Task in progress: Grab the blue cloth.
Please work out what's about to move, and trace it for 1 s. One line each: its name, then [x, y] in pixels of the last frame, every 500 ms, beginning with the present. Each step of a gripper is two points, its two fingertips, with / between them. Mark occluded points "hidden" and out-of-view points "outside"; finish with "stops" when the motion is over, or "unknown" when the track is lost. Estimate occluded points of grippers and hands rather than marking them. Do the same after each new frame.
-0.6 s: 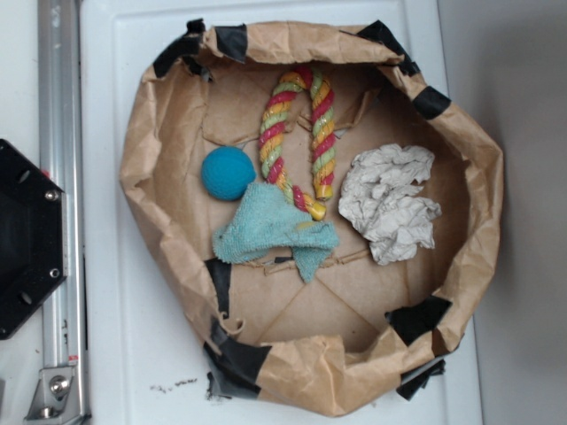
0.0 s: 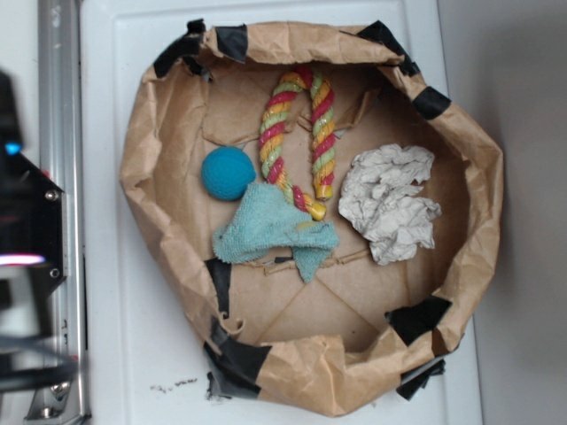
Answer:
black robot gripper: outside [133, 194]/[227, 197] [229, 182]/[303, 188]

